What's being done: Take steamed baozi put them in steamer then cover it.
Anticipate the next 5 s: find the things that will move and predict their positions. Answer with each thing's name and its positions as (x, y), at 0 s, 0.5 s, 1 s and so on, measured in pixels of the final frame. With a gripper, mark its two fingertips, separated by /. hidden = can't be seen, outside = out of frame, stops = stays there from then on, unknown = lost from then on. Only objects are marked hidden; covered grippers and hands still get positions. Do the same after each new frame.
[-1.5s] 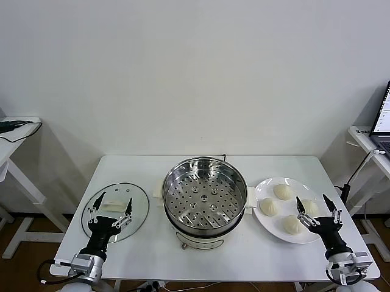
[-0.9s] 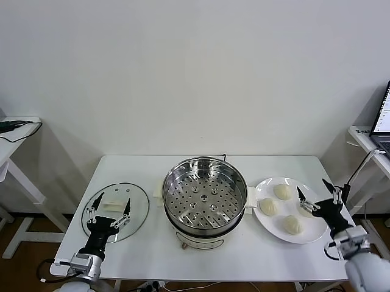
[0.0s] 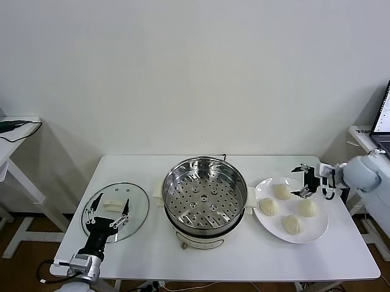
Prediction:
white baozi: (283, 192) (283, 192) (283, 192) (283, 192) (284, 188) (286, 185) (274, 159) (240, 155) (216, 165) (209, 172) (207, 177)
robot's left gripper: (101, 194)/(128, 200) (99, 195)/(126, 200) (99, 196)/(126, 201) (100, 196)/(127, 201) (101, 197)/(128, 203) (101, 197)/(128, 203) (100, 196)/(128, 202) (95, 195)/(123, 201) (89, 196)/(117, 201) stops
robot's right gripper: (295, 174)/(295, 195) (295, 181)/(298, 200) (290, 182)/(294, 201) (287, 184)/(290, 202) (285, 185)/(289, 201) (288, 174)/(293, 190) (270, 147)/(284, 163) (228, 151)/(249, 159) (206, 165)/(227, 168) (204, 173)/(223, 176) (201, 175)/(219, 179)

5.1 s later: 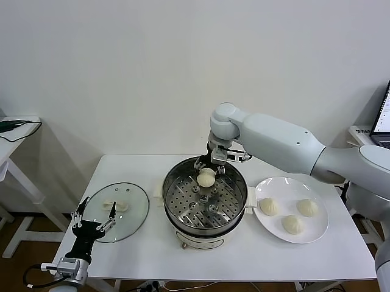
white baozi: (269, 206) (269, 206) (269, 206) (269, 206) (269, 206) (269, 206) (269, 206) (269, 206) (273, 199) (274, 187) (249, 178)
robot's left gripper: (87, 198)/(115, 203) (86, 199)/(114, 204) (90, 198)/(118, 204) (91, 199)/(119, 204) (93, 199)/(121, 205) (94, 200)/(121, 206) (94, 201)/(121, 206) (94, 201)/(122, 207) (94, 201)/(122, 207) (96, 200)/(123, 206) (95, 196)/(123, 203)
robot's right gripper: (201, 175)/(220, 180) (202, 168)/(224, 175) (247, 151)/(265, 169) (273, 176)/(285, 196) (274, 190)/(282, 210) (272, 195)/(278, 215) (269, 197)/(276, 217) (270, 200)/(275, 215) (276, 197)/(281, 212) (275, 175)/(281, 192) (249, 170)/(257, 190)

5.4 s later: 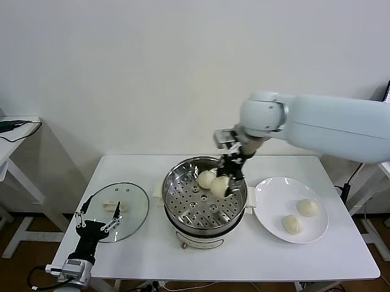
white baozi: (221, 187) (195, 190) (184, 192) (182, 193) stops
white baozi: (292, 224) (292, 224) (292, 224) (292, 224) (292, 224) (292, 224) (292, 224) (292, 224) (292, 224) (293, 219) (278, 181)
robot's right gripper: (219, 179)/(227, 197) (191, 183)/(197, 199) (182, 182)/(188, 200) (197, 172)/(205, 193) (260, 175)/(270, 197) (297, 201)/(307, 223) (296, 210)/(306, 231) (294, 214)/(303, 235) (293, 217)/(300, 234) (294, 211)/(301, 228) (283, 170)/(292, 188)

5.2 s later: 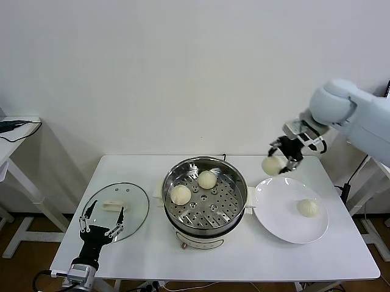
white baozi: (272, 165) (236, 167) (209, 185) (200, 205) (201, 214) (202, 215) stops
robot's right gripper: (270, 157)/(282, 174) (226, 158)/(244, 169) (201, 184)/(221, 187) (193, 204)/(213, 204) (196, 214)/(216, 212) (195, 211)/(221, 210) (223, 175)/(247, 187) (283, 178)/(299, 199) (309, 189)/(319, 210) (311, 195)/(318, 215) (309, 199)/(316, 219)

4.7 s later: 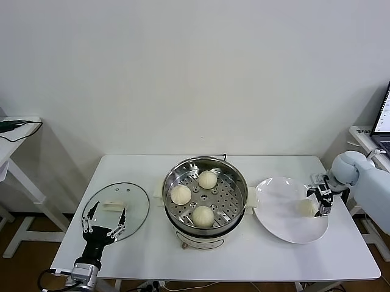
white baozi: (308, 207) (308, 207) (307, 207) (304, 201) (280, 183) (254, 180) (234, 188) (226, 192) (223, 195) (221, 197) (221, 197)
robot's left gripper: (97, 203)/(124, 209) (97, 203)/(123, 210) (97, 203)/(124, 209) (98, 201)/(125, 208) (98, 199)/(126, 206) (97, 195)/(125, 202) (95, 195)/(123, 202) (94, 196)/(122, 202) (92, 197)/(120, 203) (92, 197)/(120, 203) (90, 195)/(117, 200)
robot's right gripper: (311, 197)/(318, 217) (309, 200)/(316, 220) (309, 201)/(315, 218) (310, 194)/(315, 211) (290, 168)/(295, 187) (254, 169)/(261, 190) (236, 179)/(244, 199) (226, 183)/(234, 201) (223, 186)/(230, 204) (223, 178)/(231, 199) (237, 159)/(240, 183)

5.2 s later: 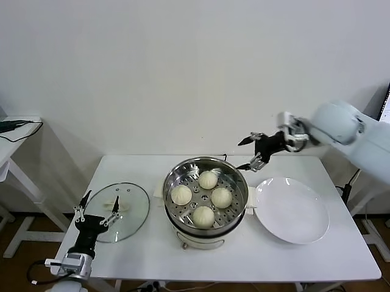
glass lid with cream handle: (115, 212) (115, 212) (115, 212) (115, 212) (115, 212) (115, 212) (115, 212) (115, 212) (109, 208) (98, 193) (113, 184)
robot's left gripper: (89, 192)/(117, 198) (90, 189)/(119, 194) (90, 188)/(119, 193) (95, 196)/(118, 206) (111, 205)/(120, 218) (113, 196)/(118, 209) (114, 188)/(118, 201) (117, 191)/(119, 198) (117, 192)/(117, 194) (95, 175)/(96, 176) (117, 159)/(119, 162)
robot's right gripper: (242, 147)/(240, 171) (268, 114)/(249, 131) (308, 145)/(282, 149) (320, 175)/(294, 172) (320, 186)/(294, 181) (320, 189)/(294, 184) (321, 191)/(295, 186) (319, 192)/(293, 188) (319, 192)/(293, 187) (318, 189)/(293, 185) (315, 189)/(290, 184)

